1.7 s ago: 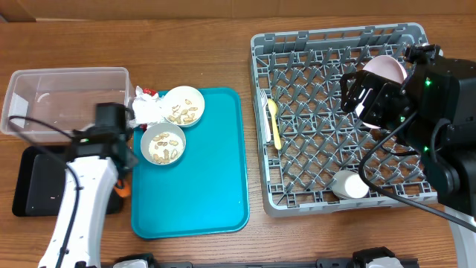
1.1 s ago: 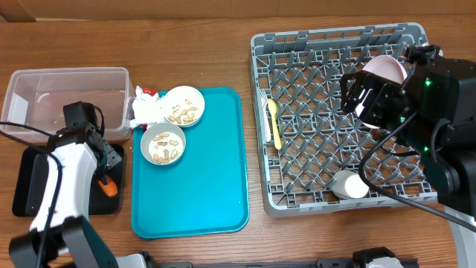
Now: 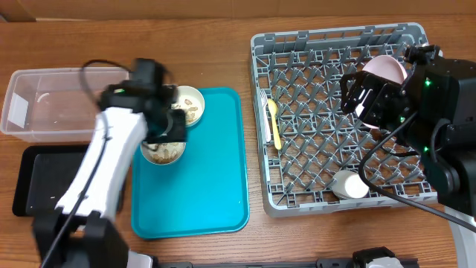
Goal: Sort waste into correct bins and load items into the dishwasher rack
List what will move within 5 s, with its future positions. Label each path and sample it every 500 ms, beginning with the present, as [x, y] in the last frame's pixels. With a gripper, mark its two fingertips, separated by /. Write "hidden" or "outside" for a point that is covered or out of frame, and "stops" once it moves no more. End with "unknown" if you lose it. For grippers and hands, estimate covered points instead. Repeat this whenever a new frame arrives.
grey-white bowl: [163, 144] [163, 146] [163, 148] [128, 156] [85, 169] [68, 175] [65, 166] [66, 165] [67, 168] [68, 169] [82, 154]
robot's left gripper: [168, 136]/[186, 134] [182, 148]/[191, 147] [182, 151]/[182, 151] [155, 139]/[155, 139] [95, 154]/[95, 154] [79, 165]/[79, 165] [74, 162]/[74, 162] [77, 164]/[77, 163] [78, 165]/[78, 165] [76, 164]/[76, 164] [86, 158]/[86, 158]

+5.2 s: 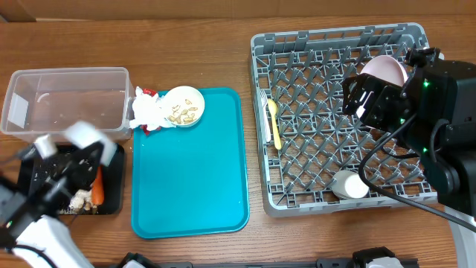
grey-white bowl: [91, 143] [206, 82] [246, 83] [286, 83] [289, 89] [285, 98] [280, 104] [274, 111] [269, 117] stops
robot's left gripper: [106, 140]/[106, 140] [216, 102]/[217, 102] [276, 88]/[276, 89] [292, 88]/[292, 88] [294, 94]/[294, 94] [293, 98]/[296, 100] [289, 105]/[294, 112] [277, 103]/[282, 98] [255, 119]/[267, 101] [205, 133]/[229, 117] [176, 118]/[197, 112]
robot's right gripper: [345, 83]/[388, 98] [345, 84]/[388, 99] [345, 89]/[388, 104] [345, 90]/[388, 105] [345, 90]/[388, 105] [345, 94]/[388, 109] [345, 95]/[388, 110] [345, 96]/[388, 111] stops

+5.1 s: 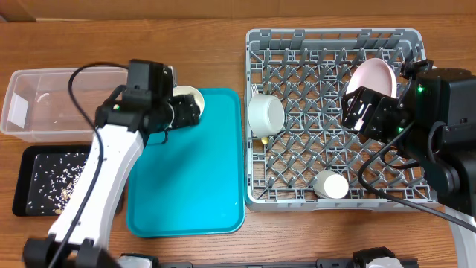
white bowl: [183, 106] [183, 106] [182, 106] [182, 116] [158, 128] [111, 141] [72, 155] [70, 156] [69, 158] stops
crumpled white napkin: hidden [147, 108] [147, 108] [151, 116] [153, 120] stops
robot's left gripper: [173, 114]/[198, 108] [187, 99]/[209, 101] [202, 108]/[205, 109] [198, 121]/[198, 121] [194, 112]/[194, 112] [113, 123]/[113, 123] [71, 147]/[71, 147] [71, 151]/[71, 151] stops

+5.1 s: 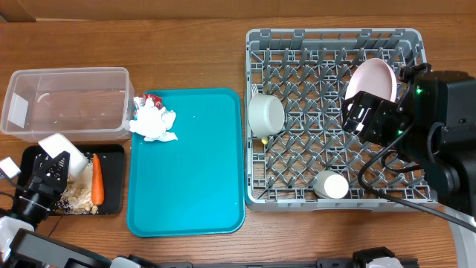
white bowl: [64, 156] [60, 159] [60, 160] [63, 159] [71, 157] [87, 148] [169, 116] [216, 119] [263, 122] [283, 137] [282, 148]
robot's left gripper: [67, 153]/[67, 153] [75, 156]/[75, 156] [59, 161]/[59, 161] [64, 159]/[64, 159] [74, 154]/[74, 154] [82, 147]/[82, 147] [183, 129]/[183, 129] [248, 126]/[248, 126] [276, 122]/[276, 122] [287, 137]/[287, 137] [282, 144]/[282, 144]
robot's right gripper: [345, 105]/[388, 120] [345, 108]/[388, 123] [345, 108]/[388, 123] [345, 108]/[388, 123] [345, 108]/[389, 123] [345, 109]/[389, 124] [345, 109]/[389, 124] [345, 111]/[389, 126] [345, 112]/[389, 127] stops

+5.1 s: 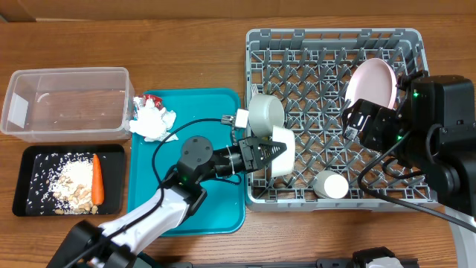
white bowl: [282, 151] [289, 152] [290, 154] [284, 154] [279, 153] [272, 154] [268, 156] stops
robot's left gripper: [285, 146]/[285, 146] [293, 148]/[293, 148] [293, 151]/[293, 151] [286, 151]/[286, 151] [278, 166]/[288, 157] [252, 175]/[270, 164] [211, 183]/[242, 173] [102, 135]/[158, 129] [84, 138]/[142, 129] [84, 136]/[142, 127] [126, 117]/[178, 111]
robot's right gripper: [345, 115]/[389, 130] [345, 118]/[389, 133] [345, 118]/[389, 133] [345, 118]/[389, 133] [345, 118]/[389, 133] [345, 118]/[389, 133] [345, 116]/[389, 131] [343, 98]/[384, 108] [341, 103]/[381, 112] [338, 109]/[379, 119] [357, 113]/[403, 116]

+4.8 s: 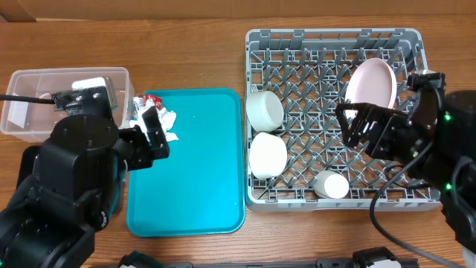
crumpled white napkin: [153, 121] [153, 121] [153, 121] [153, 121] [122, 84] [90, 113] [85, 116] stops
red wrapper: [150, 111] [150, 111] [150, 111] [150, 109] [150, 109] [150, 109] [150, 109] [150, 109] [149, 107] [141, 105] [119, 107]
robot's left gripper: [98, 120]/[155, 110] [161, 120]/[201, 118] [151, 134]/[179, 130] [159, 133]/[159, 133] [129, 92]/[130, 92] [84, 103]/[119, 84] [139, 99]/[169, 94] [144, 105]/[172, 101] [156, 111]/[157, 111] [133, 91]/[133, 91] [73, 109]/[111, 94]
robot's right gripper: [338, 109]/[379, 117] [368, 129]/[416, 131] [378, 125]/[430, 132] [389, 123]/[444, 133] [394, 116]/[449, 128] [394, 116]/[449, 128] [394, 115]/[449, 128] [394, 115]/[448, 128] [390, 120]/[444, 132] stops

